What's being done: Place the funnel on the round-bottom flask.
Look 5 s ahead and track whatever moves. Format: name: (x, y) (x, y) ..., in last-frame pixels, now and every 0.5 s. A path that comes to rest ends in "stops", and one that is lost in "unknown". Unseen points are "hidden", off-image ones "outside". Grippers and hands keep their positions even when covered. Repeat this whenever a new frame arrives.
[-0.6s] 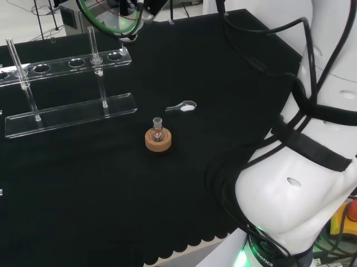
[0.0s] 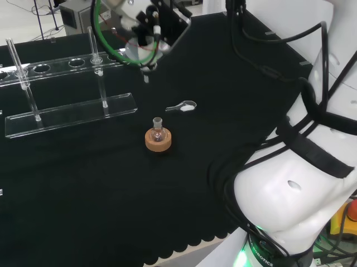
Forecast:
translucent plastic funnel: (142, 58) (147, 74) (151, 89) (154, 98) (155, 99) (153, 101) (155, 102) (155, 104) (155, 106) (157, 108) (156, 109)
robot's hand: (143, 55) (153, 79) (151, 85) (154, 97) (155, 96) (153, 98) (154, 100) (154, 102) (154, 104) (156, 106) (156, 107)

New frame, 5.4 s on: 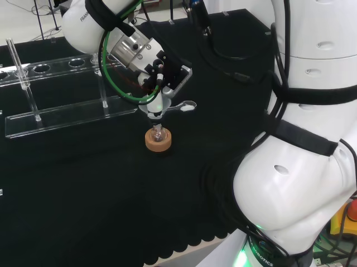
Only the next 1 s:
robot's hand: (158, 106) (154, 99) (151, 82)

